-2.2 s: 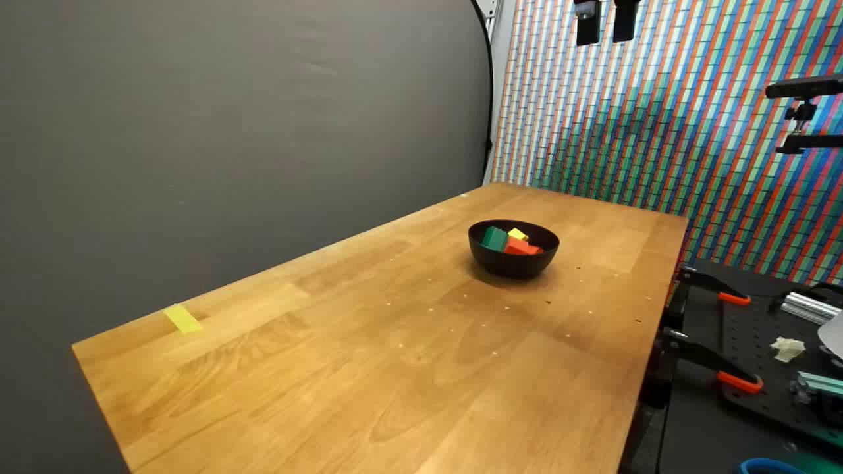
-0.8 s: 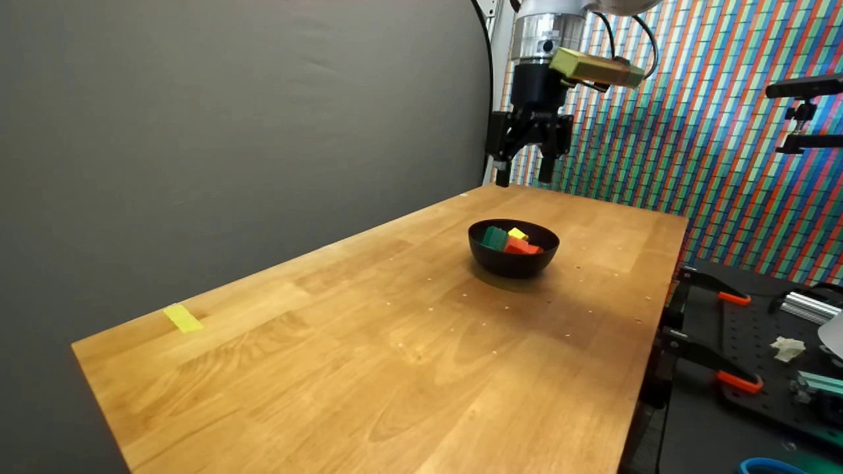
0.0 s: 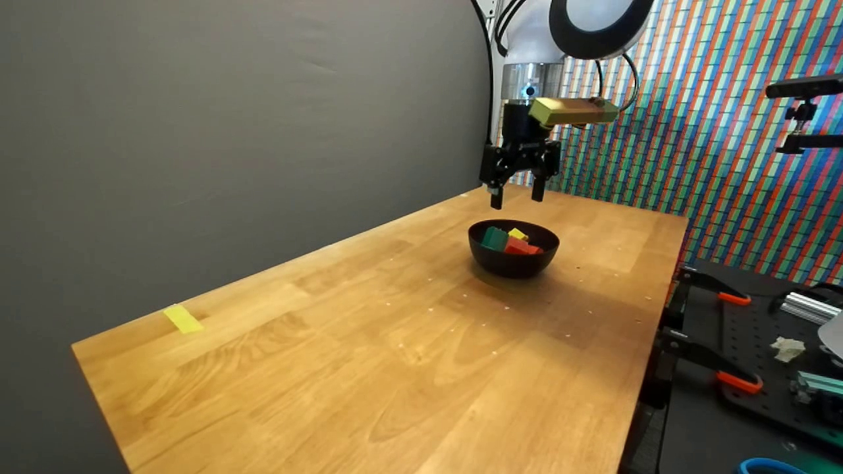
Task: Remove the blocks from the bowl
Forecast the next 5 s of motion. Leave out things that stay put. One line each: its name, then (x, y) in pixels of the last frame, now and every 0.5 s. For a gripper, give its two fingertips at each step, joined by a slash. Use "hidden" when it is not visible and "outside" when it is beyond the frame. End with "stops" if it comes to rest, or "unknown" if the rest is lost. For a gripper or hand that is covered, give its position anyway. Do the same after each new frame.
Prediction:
red cube: (518, 249) (518, 249) (512, 249) (506, 249) (501, 240) (496, 240) (481, 288) (461, 324) stops
yellow block: (518, 237) (518, 237) (519, 239) (520, 241) (518, 248) (515, 255) hidden hidden (515, 255) stops
gripper: (535, 201)/(498, 209) (529, 232)/(495, 241) (526, 251)/(497, 259) (517, 250)/(501, 254) (519, 247)/(507, 250) (510, 228)/(501, 233) (513, 291)/(507, 303) (507, 284)/(492, 306) (523, 216)/(494, 231) (544, 210)/(512, 221) (539, 232)/(508, 243)

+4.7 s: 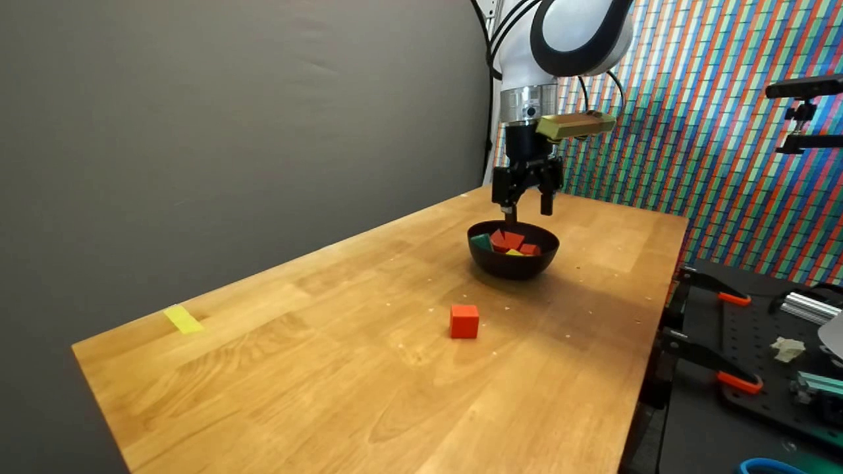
gripper: (545, 215)/(513, 227) (535, 238)/(504, 249) (528, 258)/(502, 266) (518, 265)/(510, 267) (511, 251)/(504, 252) (510, 236)/(501, 237) (519, 238)/(492, 243) (515, 242)/(485, 249) (514, 250)/(489, 261) (502, 258)/(490, 264) (507, 253)/(494, 258)

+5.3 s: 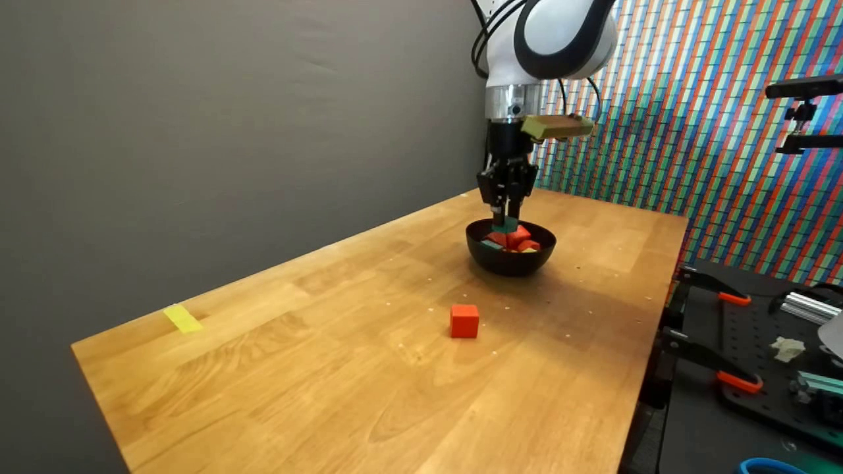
small green block: (504, 225) (478, 241) (450, 260) (437, 269) stops
yellow block: (524, 254) (524, 254) (524, 254) (524, 254) (524, 254) (524, 254) (524, 254) (524, 254) (523, 254) (516, 255) (507, 253)
gripper: (512, 220)/(500, 225) (496, 201)/(484, 206) (455, 253)/(445, 262) (451, 242)/(430, 257) (513, 196)/(487, 211) (492, 217)/(457, 225) (505, 219)/(469, 221) (536, 225)/(506, 229) (528, 245)/(502, 251) (514, 255)/(489, 259) (509, 260)/(490, 261)

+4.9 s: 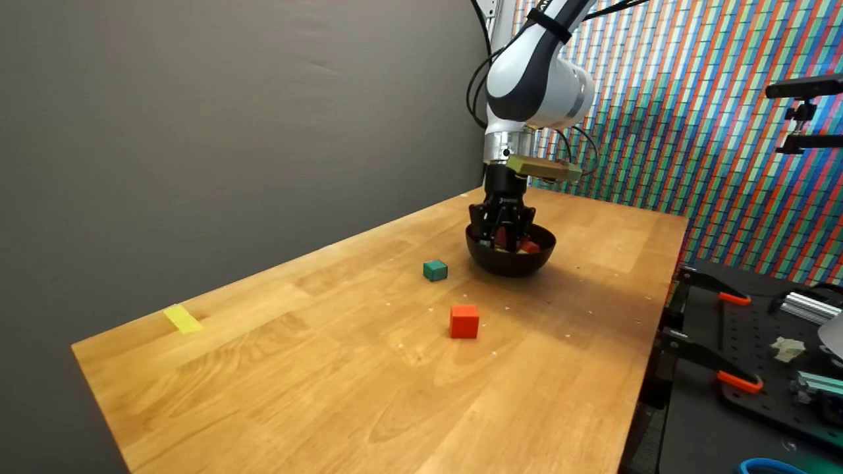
black bowl: (510, 246) (510, 246) (510, 246) (510, 246) (510, 246) (510, 246) (510, 246) (510, 246) (510, 246) (506, 245) (493, 240)
yellow block: (504, 255) (521, 235) (537, 214) (552, 197) (560, 235) stops
red wedge block: (501, 237) (500, 237) (499, 237) (498, 237) (498, 237) (498, 237) (498, 237) (498, 237) (498, 237) (493, 236) (476, 234)
small red block: (528, 249) (528, 249) (528, 249) (528, 249) (528, 249) (528, 249) (528, 249) (528, 249) (528, 249) (525, 246) (511, 239)
gripper: (509, 260)/(490, 261) (512, 241)/(493, 239) (545, 188)/(526, 181) (563, 201)/(543, 197) (572, 235)/(547, 233) (568, 197)/(530, 195) (548, 172)/(509, 173) (547, 180)/(510, 185) (534, 215)/(500, 225) (504, 238)/(475, 247) (485, 245)/(462, 252)

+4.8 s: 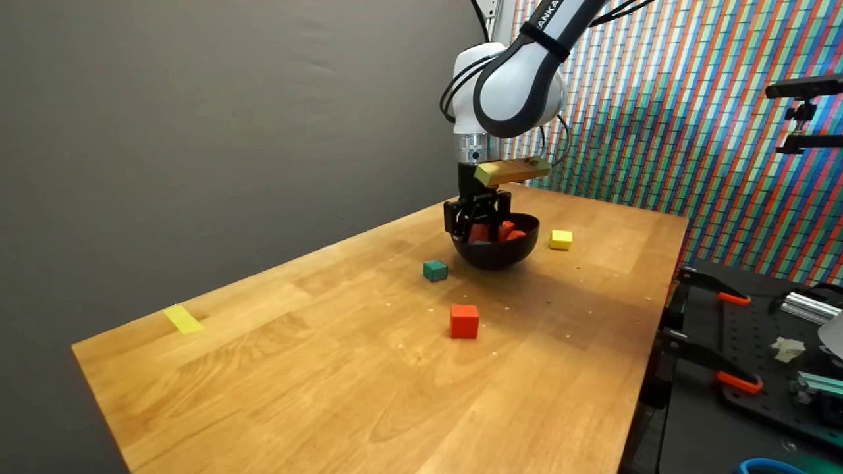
larger green block: hidden hidden (483, 249) (521, 238) (576, 272) (559, 290) (551, 299) stops
gripper: (492, 243)/(464, 252) (478, 249)/(465, 252) (487, 250)/(473, 252) (517, 225)/(503, 226) (577, 270)/(558, 270) (541, 289)/(523, 287) (566, 296)/(533, 296) (585, 266)/(544, 282) (573, 222)/(542, 241) (555, 223)/(545, 245) (526, 214)/(512, 238)

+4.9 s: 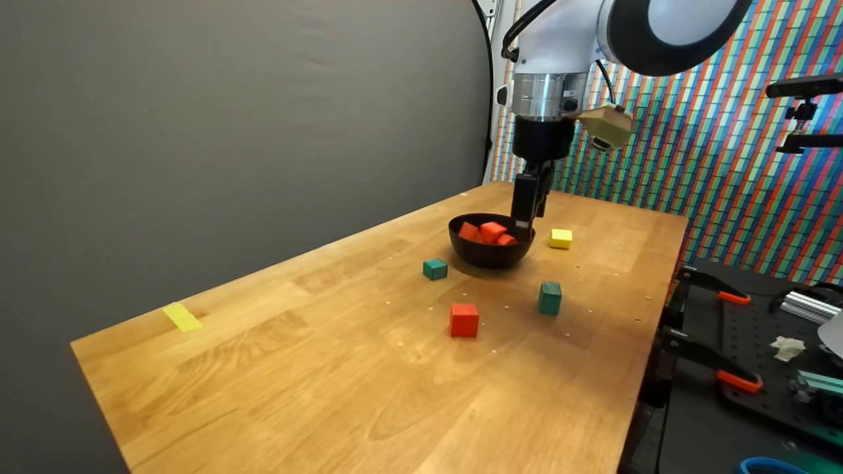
red polygonal block: (493, 233) (493, 233) (493, 233) (493, 233) (493, 234) (491, 234) (483, 206) (449, 197) (408, 223) (392, 239) (388, 240)
gripper: (535, 218)/(523, 241) (515, 207)/(496, 231) (505, 227)/(480, 245) (508, 220)/(481, 234) (507, 231)/(486, 242) (502, 237)/(488, 244) (500, 220)/(486, 227) (462, 184)/(449, 192) (419, 231)/(407, 241) (406, 229)/(385, 246) (437, 192)/(408, 209)

